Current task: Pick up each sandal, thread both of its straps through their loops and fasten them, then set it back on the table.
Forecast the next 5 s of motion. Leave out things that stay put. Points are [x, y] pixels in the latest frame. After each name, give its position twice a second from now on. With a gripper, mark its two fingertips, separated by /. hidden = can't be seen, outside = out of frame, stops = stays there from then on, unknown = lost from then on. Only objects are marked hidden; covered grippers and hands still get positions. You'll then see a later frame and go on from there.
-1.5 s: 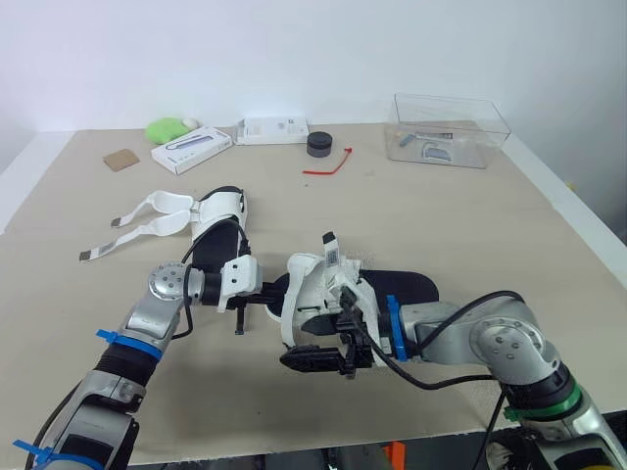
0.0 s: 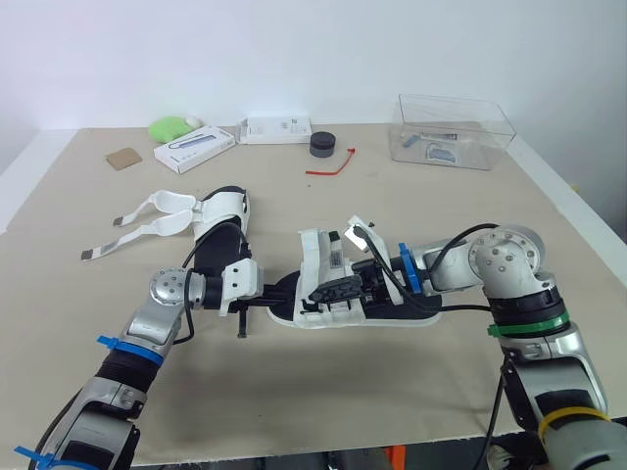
right gripper: [309, 298]/[312, 298] [309, 302]/[313, 301] [310, 306]/[313, 304] [304, 290]/[311, 284] [302, 289]/[308, 284] [302, 294]/[306, 291] [299, 292]/[306, 286] [291, 283]/[306, 266] [300, 294]/[304, 291] [314, 313]/[316, 295] [322, 337]/[328, 302]

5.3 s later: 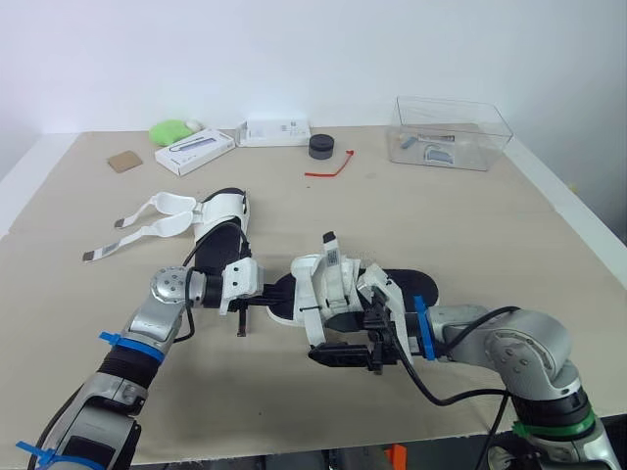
right gripper: [308, 354]/[323, 324] [315, 326]/[318, 323] [325, 328]/[320, 305] [336, 329]/[322, 287] [330, 332]/[316, 292] [313, 336]/[304, 311] [295, 340]/[292, 330] [296, 287]/[297, 282] [302, 270]/[312, 244] [292, 248]/[297, 235] [294, 249]/[296, 244]

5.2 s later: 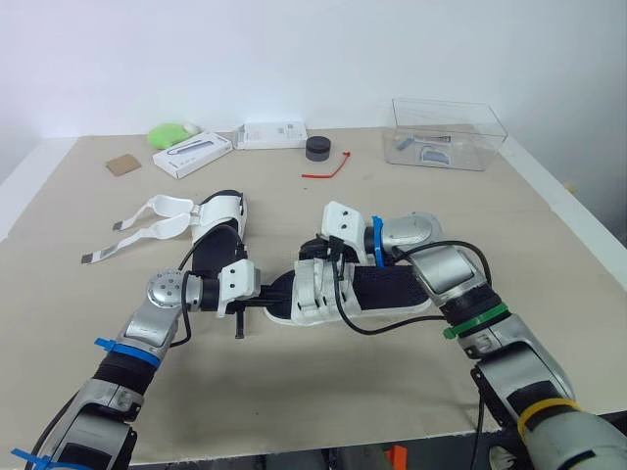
white and black strap sandal: [344, 290] [346, 290] [349, 290] [345, 294] [340, 293] [429, 234] [418, 235] [407, 242] [412, 247] stops
left gripper: [290, 300]/[290, 294] [296, 294]/[296, 287] [302, 288]/[302, 281] [280, 327]/[279, 272] [286, 324]/[282, 270] [302, 308]/[293, 258] [313, 311]/[305, 262] [313, 314]/[305, 265] [315, 314]/[307, 265] [304, 289]/[281, 251] [282, 248]/[235, 229]
right gripper: [299, 257]/[301, 251] [336, 265]/[338, 243] [372, 273]/[376, 235] [357, 283]/[351, 245] [349, 272]/[347, 259] [441, 231]/[446, 225] [424, 236]/[430, 231] [414, 241]/[420, 236] [414, 248]/[433, 237] [379, 257]/[397, 229] [324, 268]/[326, 218]

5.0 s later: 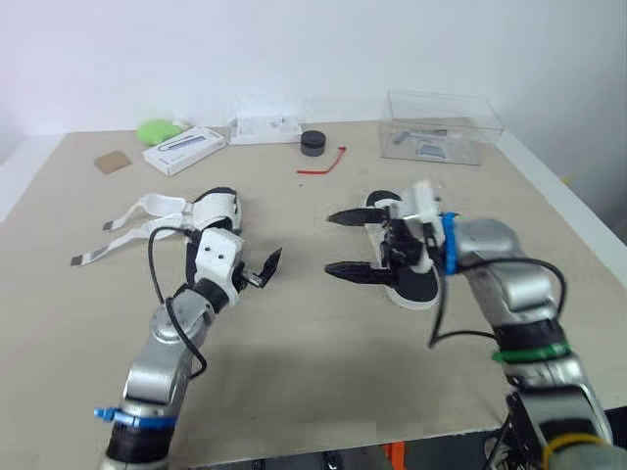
white and black strap sandal: [211, 234] [211, 234] [213, 233] [214, 233] [231, 246] [258, 281] [269, 297] [271, 296] [271, 296] [267, 299] [264, 299]
left gripper: [282, 248]/[235, 229] [272, 242]/[225, 228] [267, 234]/[220, 222] [252, 224]/[228, 217] [259, 248]/[253, 243] [270, 305]/[265, 299] [275, 329]/[269, 323] [281, 333]/[272, 319] [274, 366]/[257, 311] [252, 364]/[243, 309] [229, 317]/[231, 278]
right gripper: [324, 268]/[326, 218] [315, 262]/[316, 217] [308, 250]/[311, 211] [305, 243]/[311, 206] [309, 245]/[315, 208] [313, 253]/[318, 215] [322, 275]/[323, 232] [334, 299]/[330, 249] [336, 300]/[333, 252] [332, 306]/[330, 267] [323, 315]/[323, 301]

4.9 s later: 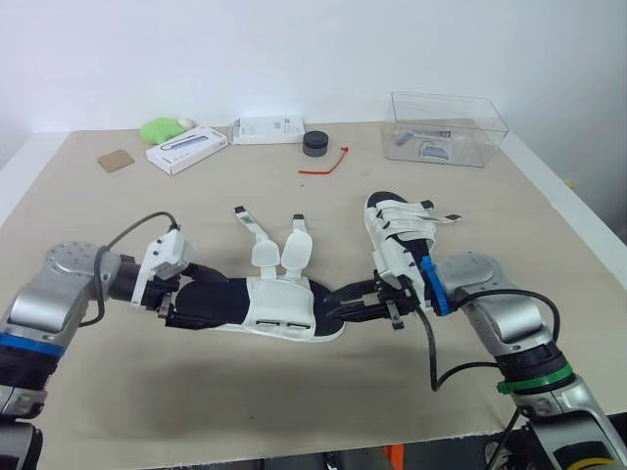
left gripper: [225, 322]/[228, 279] [242, 298]/[240, 271] [246, 307]/[248, 279] [246, 291]/[242, 269] [254, 261]/[247, 251] [271, 235]/[265, 235] [275, 219]/[270, 223] [265, 216]/[261, 219] [276, 260]/[275, 258] [270, 288]/[271, 273] [252, 304]/[254, 272]
right gripper: [325, 314]/[324, 299] [315, 318]/[316, 312] [316, 310]/[317, 304] [318, 307]/[319, 301] [319, 308]/[320, 302] stops

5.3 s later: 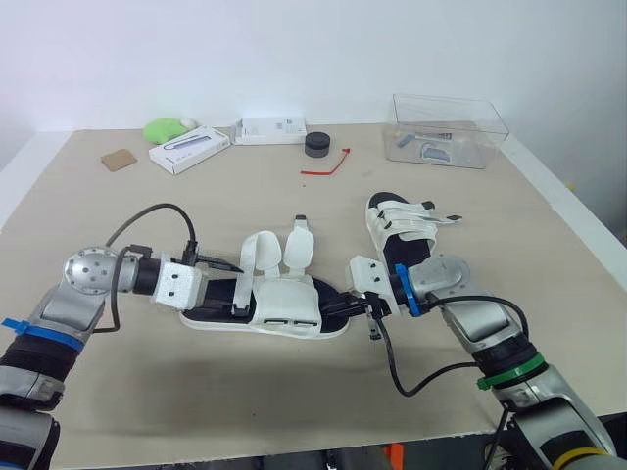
left gripper: [241, 313]/[244, 271] [221, 302]/[221, 276] [244, 303]/[240, 293] [252, 289]/[248, 286] [258, 282]/[255, 282] [278, 306]/[275, 305] [283, 312]/[280, 309] [286, 316]/[282, 313] [284, 299]/[279, 289] [283, 286]/[279, 277] [284, 300]/[281, 296]

